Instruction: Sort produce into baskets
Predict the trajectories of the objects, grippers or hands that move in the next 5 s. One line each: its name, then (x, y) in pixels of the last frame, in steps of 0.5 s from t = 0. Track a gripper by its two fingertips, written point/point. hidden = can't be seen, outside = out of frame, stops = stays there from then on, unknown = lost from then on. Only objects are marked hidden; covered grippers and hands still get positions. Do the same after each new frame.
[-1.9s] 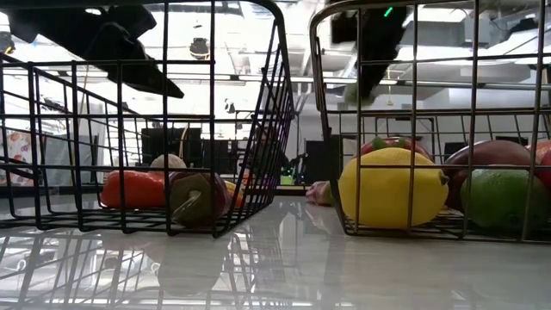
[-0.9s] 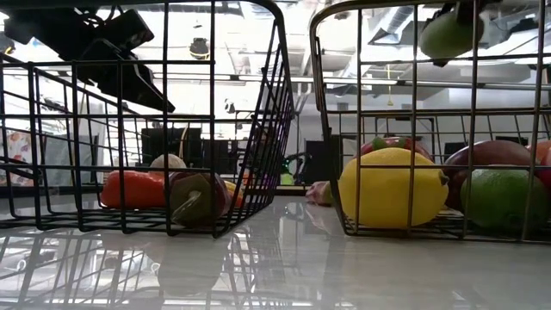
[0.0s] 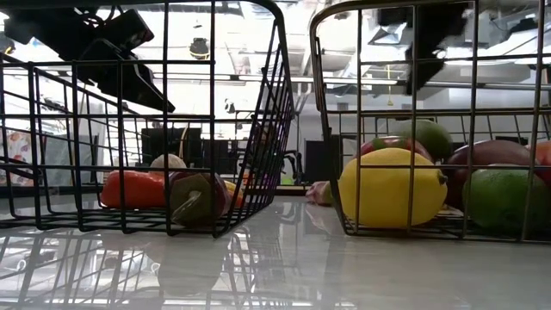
black wire basket: (138, 125) (113, 111) (111, 106) (116, 105) (125, 112) (135, 119) (142, 125) stops
pinkish slender eggplant: (325, 193) (325, 193) (325, 193) (325, 193) (327, 193) (328, 193) (329, 193) (325, 189) (315, 112) (242, 128) (220, 187)
dark purple eggplant: (198, 198) (205, 173) (175, 173) (136, 179) (141, 185) (146, 191) (151, 195) (151, 195) (151, 195) (151, 195) (145, 198)
robot's left gripper: (173, 109)/(167, 109) (161, 115)/(144, 118) (158, 118)/(138, 121) (164, 114)/(146, 119) (185, 75)/(176, 71) (193, 57)/(186, 41) (193, 58)/(187, 43) (195, 49)/(190, 33) (178, 28)/(171, 10) (177, 35)/(172, 16) (179, 57)/(177, 39)
robot's right gripper: (413, 70)/(409, 96) (337, 136)/(350, 144) (321, 149)/(332, 154) (316, 165)/(329, 169) (315, 181)/(328, 183) (310, 179)/(321, 183) (323, 194)/(332, 195) (325, 190)/(326, 191) (296, 109)/(297, 112) (220, 15)/(219, 30) (250, 27)/(250, 45)

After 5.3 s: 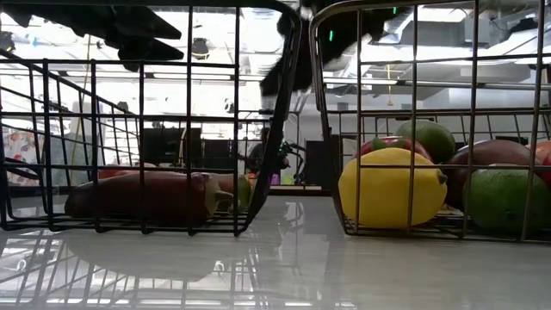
dark green cucumber: hidden hidden hidden hidden hidden hidden hidden hidden (220, 164) (237, 167) (254, 177)
robot's left gripper: (182, 55)/(180, 38) (181, 58)/(179, 41) (179, 64)/(177, 48) stops
robot's right gripper: (262, 84)/(264, 94) (258, 142)/(262, 147) (249, 178)/(249, 180) (245, 186)/(243, 186) (241, 186)/(240, 184) (243, 190)/(242, 188) (245, 193)/(244, 192) (245, 191)/(245, 191) (249, 160)/(249, 160) (250, 131)/(250, 131) (260, 91)/(260, 91)

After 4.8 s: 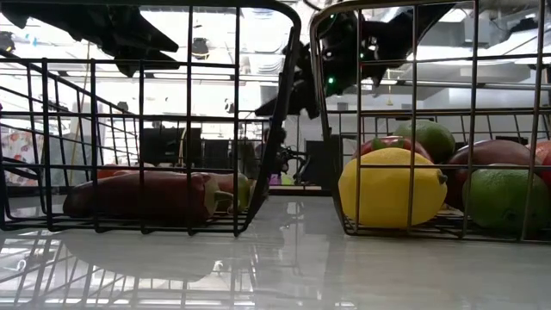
dark green cucumber: (248, 168) (263, 190) (268, 191) (268, 191) (272, 191) (285, 192) (298, 185) (296, 150) (263, 117) (225, 162) (222, 174)
robot's left gripper: (178, 65)/(177, 51) (178, 64)/(175, 48) (179, 64)/(177, 49) (180, 62)/(178, 46) (180, 62)/(178, 47) (180, 62)/(178, 47) (179, 64)/(177, 50) (179, 64)/(177, 49) (180, 62)/(179, 46) (181, 57)/(180, 38) (182, 56)/(180, 38)
robot's right gripper: (257, 113)/(257, 113) (264, 111)/(265, 111) (275, 137)/(276, 140) (272, 172)/(271, 174) (285, 179)/(279, 182) (310, 197)/(300, 196) (323, 207)/(314, 206) (308, 162)/(303, 162) (274, 75)/(271, 81) (265, 86)/(258, 96) (381, 125)/(368, 128)

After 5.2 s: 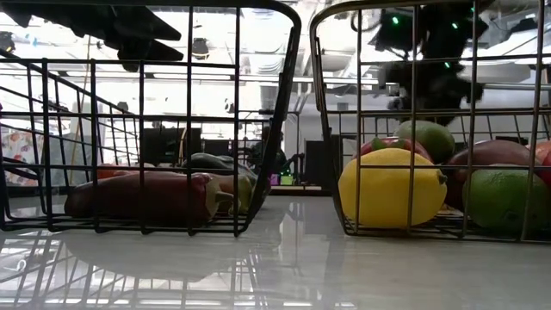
dull green lime: (424, 143) (432, 142) (441, 140) (450, 138) (459, 136) (459, 136) (459, 136) (459, 136) (461, 135) stops
robot's left gripper: (182, 56)/(180, 39) (182, 57)/(181, 41) (182, 56)/(181, 40) (182, 56)/(181, 40) (181, 58)/(180, 41) (181, 58)/(180, 41) (182, 57)/(181, 40) (177, 52)/(167, 29) (174, 47)/(160, 22) stops
robot's right gripper: (415, 150)/(400, 150) (440, 178)/(416, 171) (443, 172)/(419, 159) (435, 165)/(416, 148) (428, 141)/(411, 130) (446, 102)/(424, 110) (441, 137)/(422, 144) (441, 157)/(421, 162) (442, 170)/(422, 176) (452, 193)/(423, 190) (451, 212)/(428, 206)

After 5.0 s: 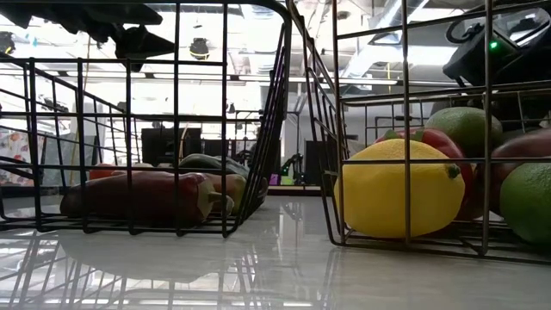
dull green lime: (463, 134) (463, 134) (463, 134) (463, 134) (468, 132) (468, 132) (467, 135) (420, 138) (410, 151) (410, 154) (451, 150)
bronze wire basket: (451, 119) (451, 119) (451, 119) (451, 119) (451, 119) (451, 119) (459, 120) (440, 136) (444, 141) (446, 141) (474, 142)
yellow lemon: hidden hidden (402, 88) (409, 22) (385, 151) (385, 151) (382, 154) (360, 174) (362, 185) (363, 186) (390, 187)
robot's right gripper: (451, 212)/(428, 206) (423, 189)/(408, 178) (369, 96)/(372, 89) (421, 10)/(389, 52) (421, 53)/(394, 91) (480, 69)/(455, 108) (528, 134)/(506, 146) (470, 148)/(469, 149) (445, 151)/(436, 152) (442, 151)/(415, 150) (433, 149)/(412, 146)

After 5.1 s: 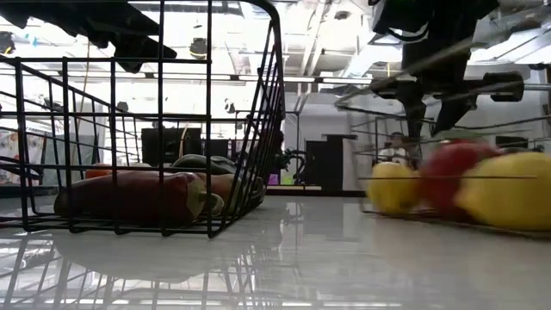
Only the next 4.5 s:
dull green lime: (456, 150) (425, 153) (414, 155) (415, 154) (421, 151) (418, 151) stops
bronze wire basket: (478, 142) (457, 140) (446, 140) (442, 139) (447, 134) stops
yellow lemon: (393, 187) (361, 188) (349, 189) (348, 189) (349, 189) (346, 189) stops
robot's left gripper: (174, 55)/(162, 34) (173, 57)/(161, 37) (173, 57)/(161, 37) (173, 57)/(161, 37) (173, 57)/(161, 37) (179, 49)/(174, 32) (160, 50)/(158, 38) (141, 58)/(134, 41) (144, 83)/(135, 68) (148, 75)/(141, 61)
robot's right gripper: (432, 149)/(413, 146) (421, 148)/(412, 147) (418, 146)/(412, 147) (423, 146)/(401, 143) (417, 141)/(394, 136) (381, 99)/(370, 102) (376, 77)/(370, 85) (389, 57)/(383, 68) (408, 60)/(400, 73) (418, 66)/(406, 77)

